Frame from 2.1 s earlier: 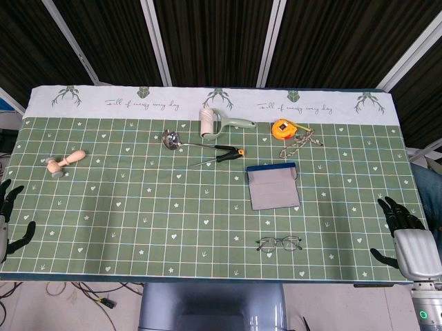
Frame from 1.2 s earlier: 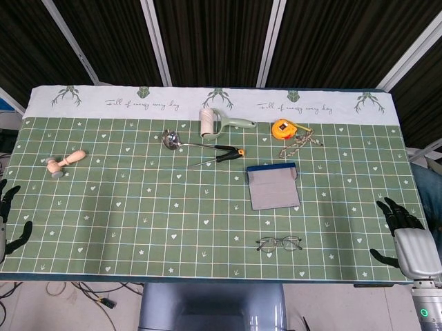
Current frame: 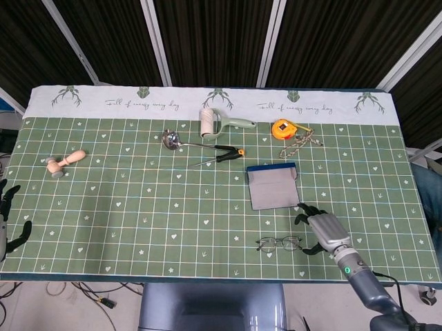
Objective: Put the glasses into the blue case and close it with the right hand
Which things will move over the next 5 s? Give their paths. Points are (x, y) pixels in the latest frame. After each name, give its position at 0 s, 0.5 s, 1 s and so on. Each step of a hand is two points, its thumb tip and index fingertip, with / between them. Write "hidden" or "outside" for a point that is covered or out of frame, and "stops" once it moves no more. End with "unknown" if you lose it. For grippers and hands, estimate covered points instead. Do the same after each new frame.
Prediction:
dark-framed glasses: (279, 243) (279, 243) (279, 243) (279, 243) (280, 243) (280, 242) (280, 229) (282, 203) (280, 188) (274, 179) (271, 177)
left robot hand: (28, 221)/(19, 185) (28, 221)/(18, 185) (27, 221)/(17, 185) (26, 221)/(17, 185) (24, 220)/(14, 185) (22, 219)/(10, 183) (23, 219)/(10, 183) (23, 219)/(10, 183) (22, 218)/(9, 182) stops
right robot hand: (303, 250)/(296, 223) (287, 248)/(283, 230) (278, 245)/(278, 230) (279, 244)/(279, 234) (280, 242)/(280, 238) (280, 241)/(280, 238) (279, 228)/(280, 226) (282, 204)/(282, 201) (279, 188)/(280, 185) (273, 180)/(274, 177) (271, 179)/(272, 174)

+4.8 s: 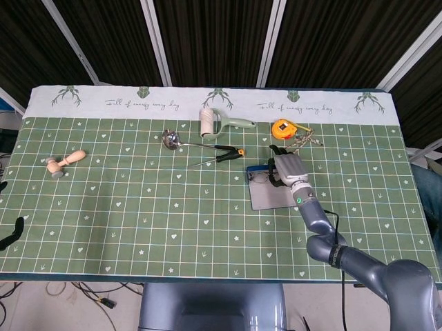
right robot hand: (271, 177)/(271, 174) (271, 181)/(272, 174) (271, 181)/(268, 161) (276, 185)/(268, 163) (280, 194)/(270, 175) (281, 196)/(272, 177) (283, 193)/(275, 173) (283, 191)/(276, 170) (281, 198)/(275, 169) (283, 209)/(276, 172) (283, 213)/(276, 173)

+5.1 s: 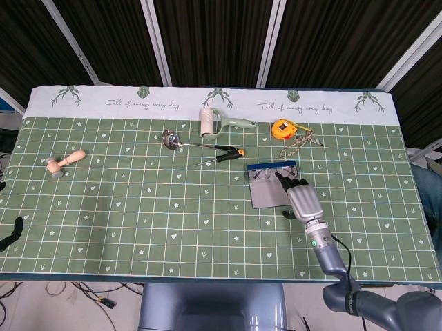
dark-framed glasses: (274, 173) (274, 173) (274, 173) (274, 173) (274, 171) (272, 168) (270, 162) (269, 158) (269, 158) (269, 158) (264, 165)
blue glasses case: (274, 184) (274, 184) (274, 184) (274, 184) (274, 183) (272, 179) (270, 170) (268, 163) (268, 162) (268, 161) (263, 168)
right robot hand: (282, 212)/(276, 173) (281, 210)/(276, 174) (280, 207)/(275, 174) (280, 206)/(274, 178) (280, 204)/(275, 181) (280, 199)/(275, 184) (276, 187)/(271, 174) (271, 179)/(267, 167) (269, 177)/(267, 170) (267, 176)/(267, 173) (263, 182)/(263, 178)

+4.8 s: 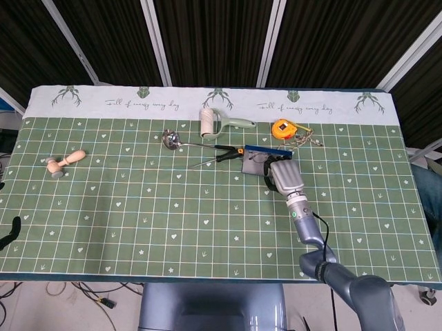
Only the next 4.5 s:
dark-framed glasses: (269, 158) (259, 174) (256, 185) (252, 191) (249, 191) hidden hidden hidden hidden hidden
blue glasses case: (267, 161) (258, 175) (255, 186) (252, 192) (250, 191) (248, 189) stops
right robot hand: (266, 177)/(266, 173) (259, 188)/(259, 184) (259, 196)/(259, 192) (258, 199)/(257, 194) (254, 193)/(252, 186) (250, 188)/(248, 180) (247, 189)/(243, 169) (246, 192)/(240, 155) (272, 202)/(265, 159) (304, 214)/(298, 167)

